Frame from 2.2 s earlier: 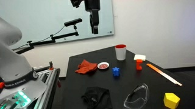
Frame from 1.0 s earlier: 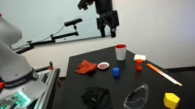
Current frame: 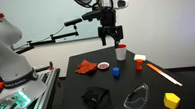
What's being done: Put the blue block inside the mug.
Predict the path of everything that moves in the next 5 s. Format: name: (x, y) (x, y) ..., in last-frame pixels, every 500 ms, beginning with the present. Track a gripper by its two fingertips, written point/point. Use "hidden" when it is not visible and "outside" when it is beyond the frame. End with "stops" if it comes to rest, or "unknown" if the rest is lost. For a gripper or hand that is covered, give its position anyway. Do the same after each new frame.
gripper: (117, 48)/(105, 46) (116, 57)/(105, 54) (119, 58)/(107, 55) (123, 60)/(112, 57) (125, 62)/(114, 59) (126, 63)/(115, 60) (127, 62)/(115, 58) (126, 63)/(114, 59) (125, 69)/(113, 65) (124, 71)/(113, 66) (123, 70)/(112, 66)

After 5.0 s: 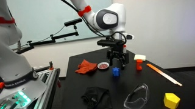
blue star block: (116, 72) (116, 73) (117, 73) (117, 73) (117, 73) (117, 73) (118, 73) (119, 73) (115, 60) (108, 42) (110, 36)
gripper: (123, 70)/(112, 66) (126, 71)/(114, 68) (127, 74)/(114, 70) (125, 76)/(112, 71) (124, 76)/(112, 72) (123, 75)/(112, 71) (120, 75)/(115, 73) (120, 75)/(116, 74) (118, 63)/(114, 62) (109, 42)/(105, 42) (111, 36)/(107, 36)

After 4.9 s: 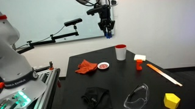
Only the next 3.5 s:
blue star block: (109, 35) (113, 36) (118, 38) (121, 40) hidden hidden hidden hidden
gripper: (110, 36)/(106, 36) (114, 37)/(111, 37) (118, 39)/(115, 38) (121, 41)/(118, 40) (123, 41)/(118, 40) (124, 40)/(116, 39) (135, 48)/(124, 44) (133, 52)/(122, 47)

